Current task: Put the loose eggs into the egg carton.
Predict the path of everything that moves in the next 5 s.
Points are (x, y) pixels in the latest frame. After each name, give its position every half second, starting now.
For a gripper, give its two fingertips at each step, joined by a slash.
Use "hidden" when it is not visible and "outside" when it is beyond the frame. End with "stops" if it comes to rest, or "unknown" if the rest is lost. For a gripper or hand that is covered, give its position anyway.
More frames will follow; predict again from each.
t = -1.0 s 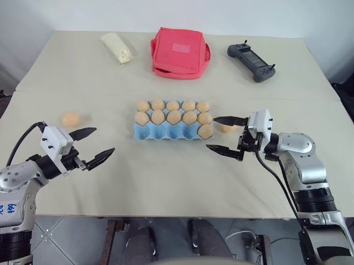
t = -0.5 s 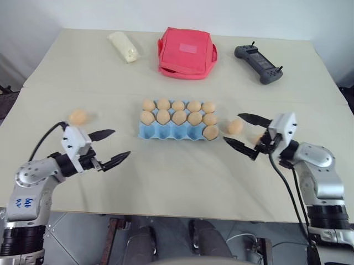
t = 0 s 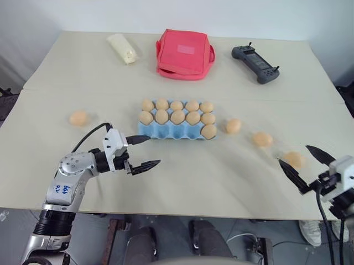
brown egg: (294, 160) (294, 158) (294, 157) (281, 152) (231, 134) (197, 124) (195, 128) (193, 128) (192, 128) (189, 127) (188, 126)
brown egg: (263, 140) (263, 139) (263, 139) (264, 139) hidden hidden (263, 138) (261, 137) (256, 133) (226, 125) (178, 123)
brown egg: (79, 119) (79, 118) (80, 118) (81, 117) (78, 118) (76, 119) (78, 119) (78, 119) (76, 119) (73, 120) (70, 120)
left gripper: (151, 137)/(161, 160) (151, 137)/(160, 160) (148, 139)/(156, 161) (141, 139)/(151, 163) (138, 141)/(149, 164) (140, 141)/(151, 164) (161, 138)/(170, 164) (176, 138)/(181, 165) (165, 143)/(172, 168) (142, 145)/(153, 168) (131, 146)/(144, 167)
right gripper: (305, 145)/(278, 158) (316, 148)/(290, 160) (309, 148)/(289, 159) (272, 143)/(263, 151) (221, 127)/(215, 136) (198, 117)/(191, 129) (247, 122)/(232, 139) (277, 134)/(259, 147) (255, 125)/(243, 136) (218, 118)/(212, 129) (175, 112)/(168, 127)

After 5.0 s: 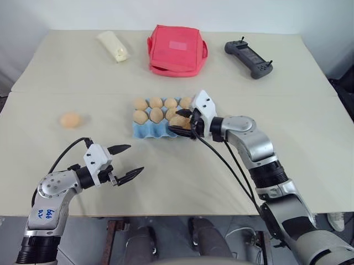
brown egg: (178, 123) (175, 128) (171, 128) (173, 128) (171, 128) (168, 129) stops
brown egg: hidden (231, 124) (226, 122) (227, 121) (202, 119) (171, 116) (151, 128) stops
brown egg: (70, 120) (74, 119) (70, 121) (72, 120) (69, 121) (65, 123) (64, 123) (60, 125) (63, 124) (63, 124) (70, 122)
left gripper: (131, 146)/(144, 167) (139, 139)/(152, 161) (165, 132)/(176, 156) (160, 134)/(171, 157) (142, 134)/(156, 156) (121, 135)/(138, 154) (112, 139)/(131, 157) (77, 145)/(101, 158) (25, 165)/(55, 167) (49, 116)/(75, 119) (62, 112)/(85, 113)
right gripper: (175, 112)/(168, 127) (211, 109)/(199, 129) (256, 125)/(238, 137) (231, 107)/(216, 122) (200, 108)/(189, 124) (166, 108)/(158, 125) (148, 112)/(139, 133) (181, 118)/(177, 145) (199, 120)/(195, 146) (196, 120)/(192, 147) (192, 121)/(188, 148)

